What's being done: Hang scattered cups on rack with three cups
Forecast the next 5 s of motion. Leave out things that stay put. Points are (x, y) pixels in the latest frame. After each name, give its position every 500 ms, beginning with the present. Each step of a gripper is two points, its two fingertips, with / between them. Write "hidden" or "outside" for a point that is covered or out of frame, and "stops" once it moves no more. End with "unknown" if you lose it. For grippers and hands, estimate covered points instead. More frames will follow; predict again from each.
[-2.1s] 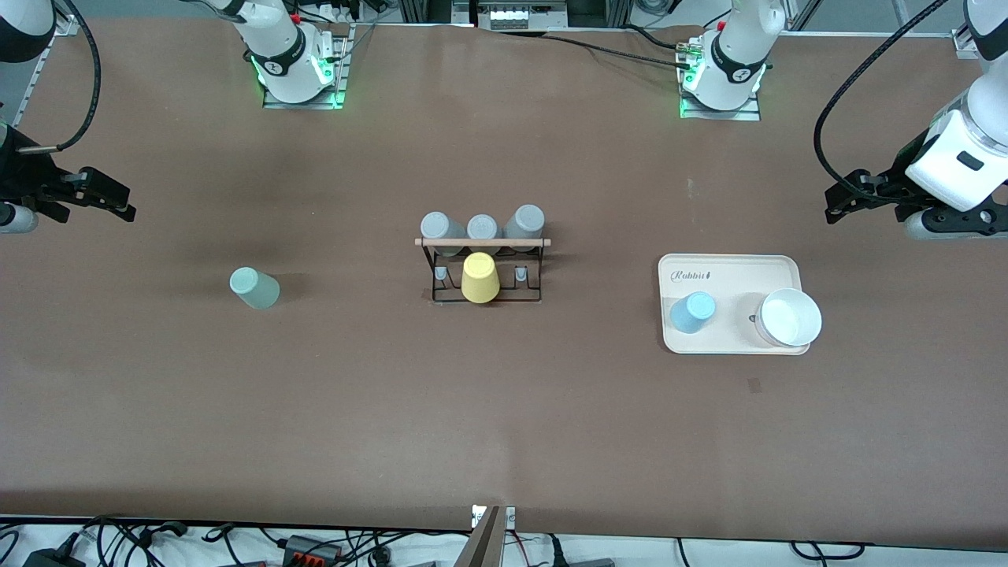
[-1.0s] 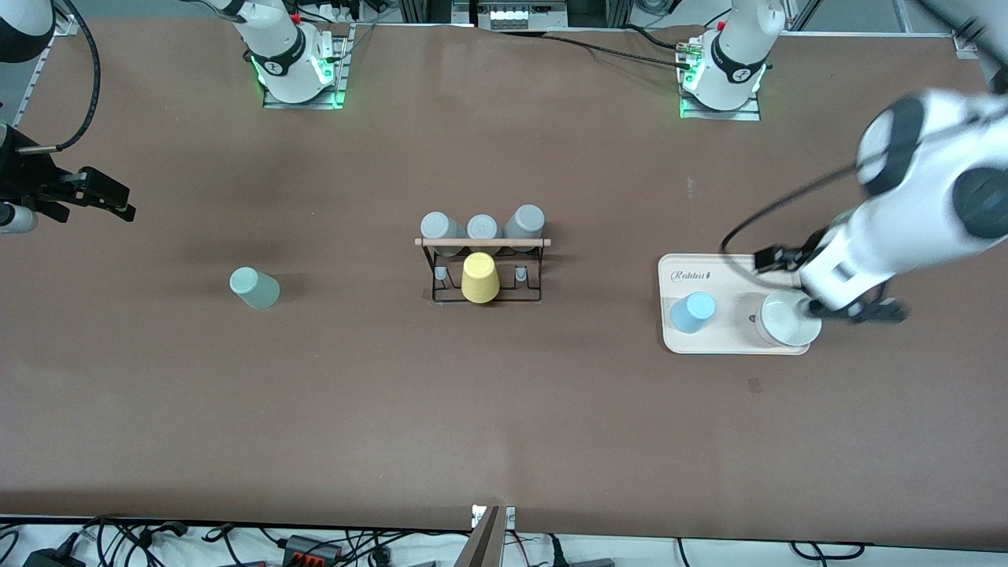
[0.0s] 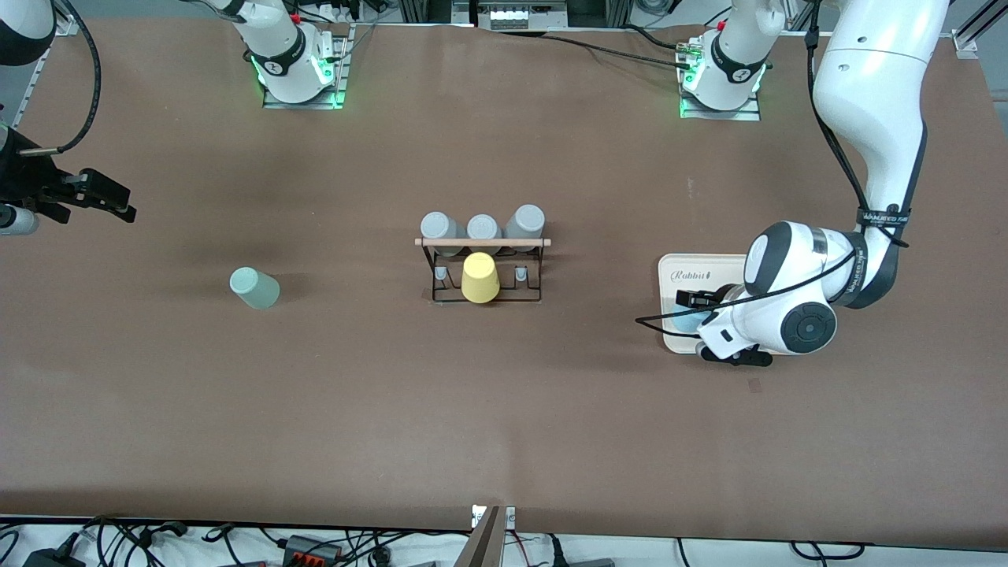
light blue cup: (693, 312) (693, 312) (693, 312) (673, 317) (594, 304) (538, 284) (527, 281) (520, 285) stops
robot's left gripper: (684, 296)/(726, 300) (672, 304)/(714, 309) (676, 305)/(711, 309) (680, 314)/(709, 319) (567, 286)/(601, 287) (530, 276)/(564, 273) (512, 266)/(543, 264) (523, 305)/(567, 297) (712, 353)/(760, 333) (837, 289)/(892, 269) (804, 254)/(859, 239)
robot's right gripper: (70, 218)/(130, 217) (72, 224)/(132, 223) (72, 224)/(132, 223) (72, 223)/(132, 223) (72, 223)/(132, 223) (71, 224)/(132, 223) (71, 224)/(131, 223) (69, 223)/(130, 223) (68, 223)/(128, 224) (91, 236)/(148, 236) (162, 276)/(214, 271)

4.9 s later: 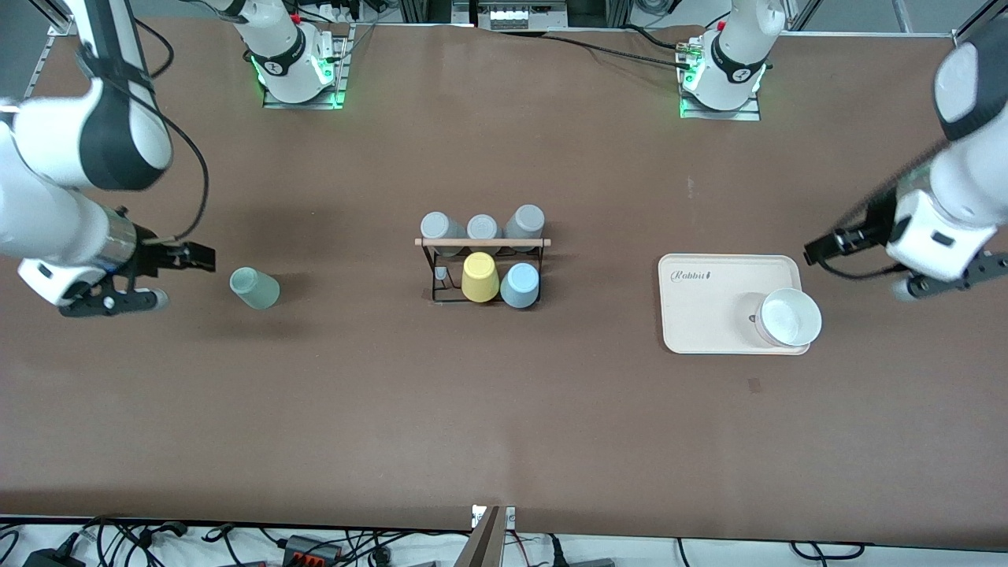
pale green cup: (255, 288) (255, 288) (255, 288) (255, 288) (255, 288) (293, 292) (337, 297) (419, 284) (438, 283) stops
robot's left gripper: (808, 259)/(863, 243) (803, 238)/(860, 224) (804, 230)/(864, 222) (806, 229)/(867, 223) stops
robot's right gripper: (156, 271)/(209, 266) (186, 293)/(234, 288) (213, 292)/(256, 289) (225, 286)/(267, 283) (232, 285)/(264, 284) (221, 299)/(254, 295) (304, 295)/(339, 290) (403, 270)/(437, 272) (415, 269)/(449, 272) stops

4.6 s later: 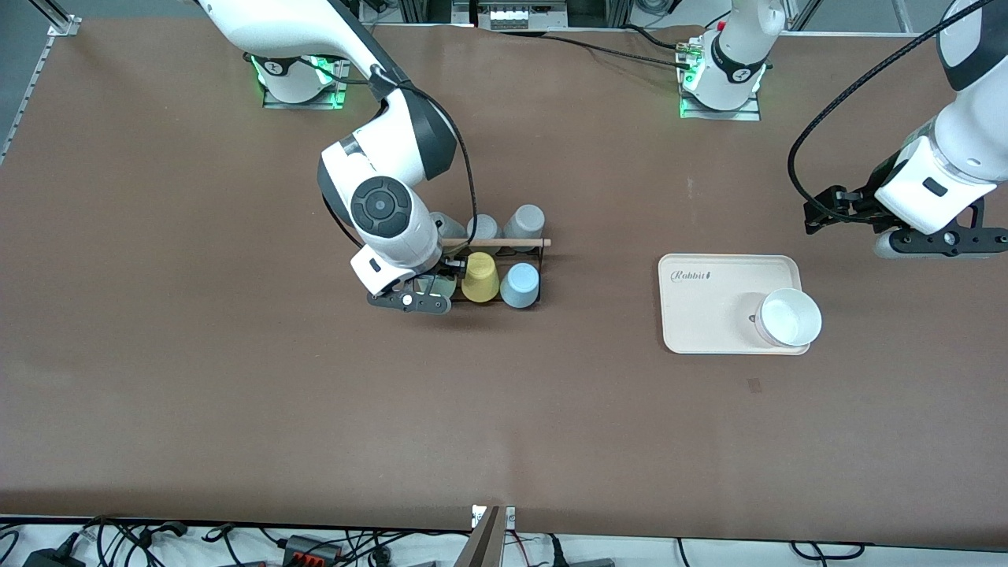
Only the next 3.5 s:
robot's left gripper: (809, 229)/(871, 228) (811, 228)/(875, 228) (818, 229)/(882, 228) (819, 229)/(882, 228) (820, 229)/(883, 228) (821, 230)/(884, 228) (822, 229)/(885, 229) (829, 229)/(893, 229)
robot's right gripper: (417, 271)/(449, 275) (417, 274)/(449, 278) (420, 274)/(452, 278) (415, 275)/(460, 281) (368, 292)/(417, 303) (196, 329)/(249, 339) (79, 315)/(137, 322) (31, 272)/(95, 275)

